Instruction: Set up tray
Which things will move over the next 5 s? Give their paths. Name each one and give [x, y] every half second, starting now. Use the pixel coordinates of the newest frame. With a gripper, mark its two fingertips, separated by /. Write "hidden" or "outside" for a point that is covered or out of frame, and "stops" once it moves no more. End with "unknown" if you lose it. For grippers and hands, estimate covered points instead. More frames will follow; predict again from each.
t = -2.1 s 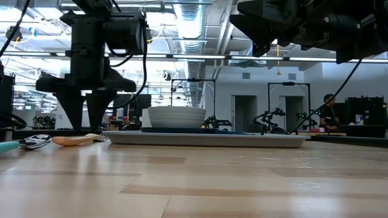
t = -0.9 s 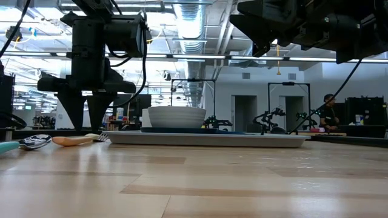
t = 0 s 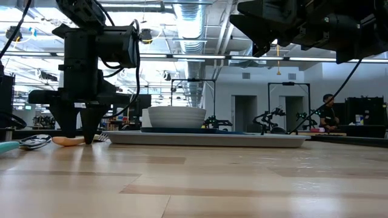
orange-handled fork: [79, 140] [79, 140] [79, 140] [78, 140] [77, 140] [70, 137] [72, 123] [113, 78] [165, 58] [209, 80] [233, 100]
robot's left gripper: [72, 142]/[86, 143] [74, 141]/[88, 143] [75, 141]/[89, 143] [81, 141]/[86, 142] [83, 141]/[87, 141] [72, 138]/[76, 139] [75, 125]/[79, 126] [122, 76]/[125, 76] [168, 65]/[172, 63] [217, 78]/[220, 76] [229, 110]/[232, 109]
robot's right gripper: [237, 8]/[230, 18] [237, 8]/[230, 18] [237, 8]/[230, 18] [237, 8]/[230, 18] [237, 8]/[230, 18] [237, 8]/[230, 18] [236, 9]/[230, 18] [236, 9]/[230, 18] outside/[239, 3] outside/[278, 5] outside/[290, 6]

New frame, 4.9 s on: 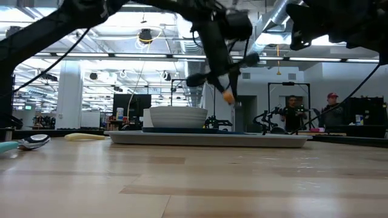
orange-handled fork: [230, 99] [242, 104] [241, 111] [238, 129] [237, 130] [238, 136] stops
robot's left gripper: [231, 102]/[234, 101] [241, 107]/[244, 105] [240, 112]/[244, 110] [238, 128]/[242, 126] [236, 129]/[240, 128] [233, 130]/[239, 129] [233, 130]/[239, 129] [246, 92]/[252, 89] [187, 35]/[193, 32] outside outside

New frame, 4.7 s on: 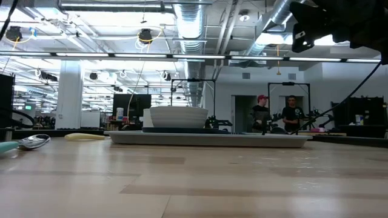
robot's left gripper: outside outside outside [62, 56]/[62, 55] [42, 72]/[42, 71] outside outside outside outside [56, 1]/outside outside
robot's right gripper: outside/[291, 6] outside/[290, 6] outside/[292, 3] outside outside outside outside/[29, 13] outside [54, 15]/[72, 29] [165, 53]/[173, 58] [147, 49]/[157, 55]

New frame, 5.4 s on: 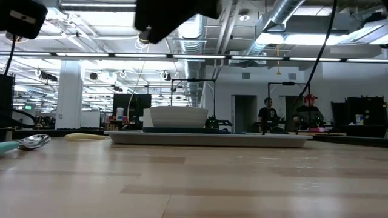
teal-handled spoon: [19, 145] [19, 145] [19, 145] [19, 145] [19, 145] [17, 145] [8, 144] [38, 122] [111, 67] [107, 20] [85, 5]
robot's left gripper: outside [16, 89]/outside [23, 116]/outside [25, 127]/outside [23, 148]/outside [22, 154]/outside [8, 157]/[4, 158] [66, 120]/[66, 120] [116, 58]/[116, 58] [105, 3]/[105, 3] outside
robot's right gripper: [142, 31]/[153, 41] [208, 29]/[209, 39] [223, 32]/[222, 41] [220, 30]/[220, 40] [216, 28]/[216, 38] [208, 25]/[209, 36] [185, 10]/[189, 25] outside outside outside outside

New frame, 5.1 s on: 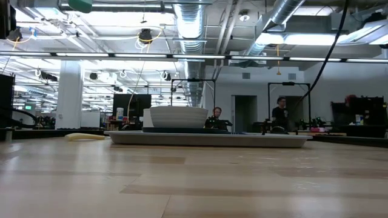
teal-handled spoon: [81, 2] [83, 2] [102, 10] [109, 14] [121, 24] [122, 23] [133, 23] [180, 29] [219, 47] [223, 66] [237, 96]
robot's left gripper: outside outside [114, 7]/[114, 7] [114, 8]/[114, 8] [114, 9]/[114, 9] [113, 16]/[112, 16] outside/[114, 5] outside outside [49, 14]/outside outside
robot's right gripper: outside outside/[125, 18] [91, 2]/[127, 25] [98, 11]/[124, 27] [110, 18]/[113, 20] [111, 20]/[115, 23] [117, 20]/[120, 23] [178, 26]/[181, 27] [211, 55]/[213, 55] [219, 69]/[221, 69] [235, 98]/[237, 98]

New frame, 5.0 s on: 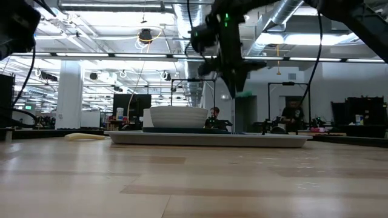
teal-handled spoon: [237, 96] [234, 97] [231, 98] [229, 105] [228, 119] [227, 128] [227, 128] [227, 131] [227, 133] stops
robot's left gripper: outside outside outside outside outside outside outside outside outside outside [112, 62]/[103, 50]
robot's right gripper: [235, 98]/[237, 98] [230, 91]/[232, 92] [221, 97]/[223, 98] [230, 110]/[232, 111] [219, 121]/[221, 122] [222, 127]/[224, 128] [222, 127]/[225, 129] [219, 126]/[224, 128] [220, 126]/[225, 128] [227, 119]/[232, 120] [233, 57]/[238, 58]

